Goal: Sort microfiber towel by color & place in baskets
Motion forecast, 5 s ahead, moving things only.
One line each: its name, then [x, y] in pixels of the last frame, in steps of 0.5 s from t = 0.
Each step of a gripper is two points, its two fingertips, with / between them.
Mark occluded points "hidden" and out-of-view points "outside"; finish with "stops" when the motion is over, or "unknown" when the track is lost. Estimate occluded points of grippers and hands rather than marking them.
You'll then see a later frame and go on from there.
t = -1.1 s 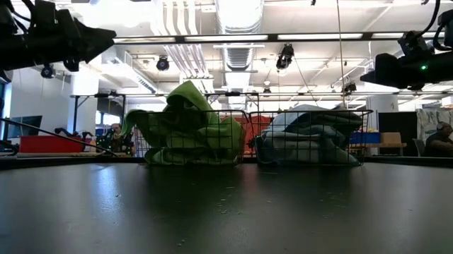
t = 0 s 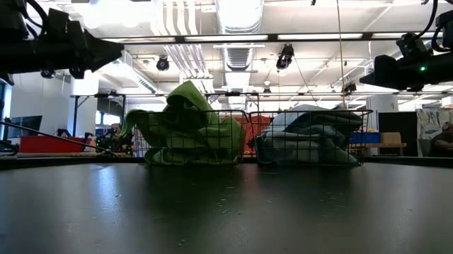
robot's left gripper: [120, 54]/[123, 48] [124, 62]/[127, 56] [128, 68]/[131, 63] [130, 74]/[133, 69] [132, 80]/[135, 75] [133, 84]/[136, 80] [134, 87]/[137, 83] [134, 90]/[138, 86] [135, 93]/[138, 90] [135, 97]/[139, 93] [136, 100]/[139, 96]

